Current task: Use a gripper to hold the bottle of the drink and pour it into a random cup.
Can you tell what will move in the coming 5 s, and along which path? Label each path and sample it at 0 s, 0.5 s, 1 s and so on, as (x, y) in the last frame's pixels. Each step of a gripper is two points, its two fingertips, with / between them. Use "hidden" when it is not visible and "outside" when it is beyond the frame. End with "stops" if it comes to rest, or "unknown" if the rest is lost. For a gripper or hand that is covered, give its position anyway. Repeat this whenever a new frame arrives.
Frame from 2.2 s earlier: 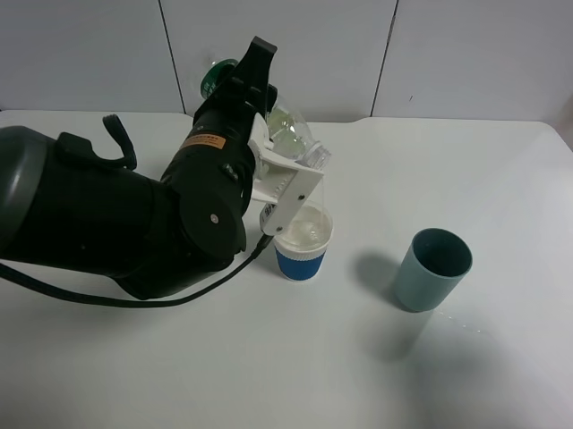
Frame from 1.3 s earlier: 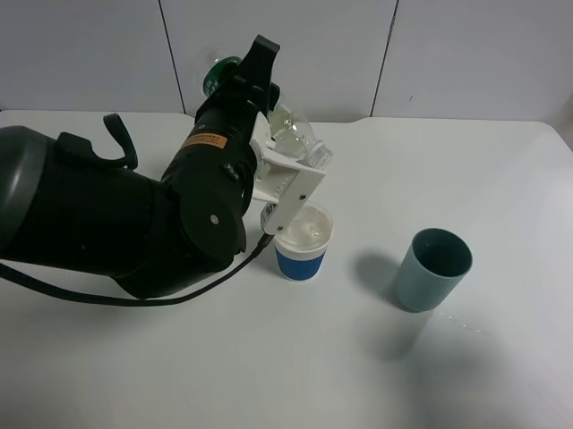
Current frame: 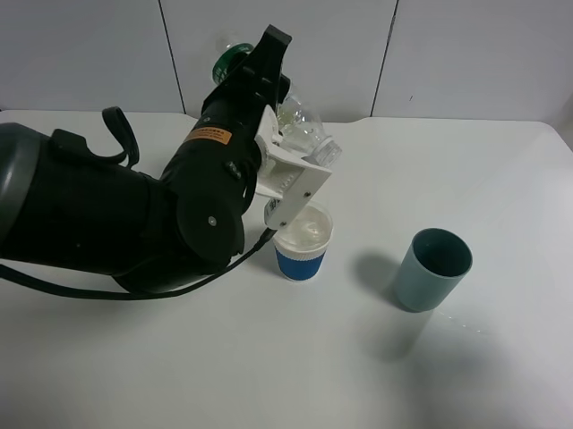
clear plastic bottle with green label: (269, 93) (272, 84) (274, 76) (268, 80) (253, 90) (240, 62) (242, 26) (244, 13) (179, 56) (123, 109) (136, 134)
black two-finger gripper: (281, 30)/(280, 79) (286, 24)/(284, 71) (290, 17)/(287, 63) (282, 21)/(281, 68) (253, 25)/(258, 69) (208, 16)/(260, 67) (202, 16)/(275, 56) (217, 20)/(273, 33) (160, 59)/(213, 73) (110, 124)/(158, 136) (121, 147)/(167, 159)

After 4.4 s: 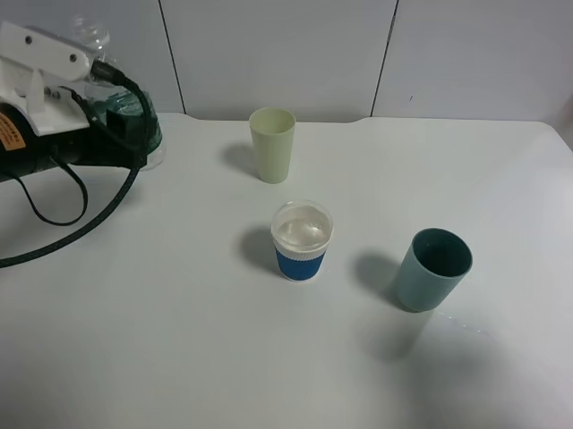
clear plastic bottle with green label: (121, 105) (134, 129) (146, 153) (159, 178) (161, 184) (156, 184) stops
black two-finger gripper: (107, 120)/(156, 131) (118, 143)/(165, 155) (129, 166)/(175, 178) (140, 189)/(184, 201) (138, 194)/(182, 207) (128, 188)/(188, 203) (118, 179)/(188, 194) (99, 178)/(170, 193) (30, 115)/(114, 127) (2, 25)/(42, 28) outside

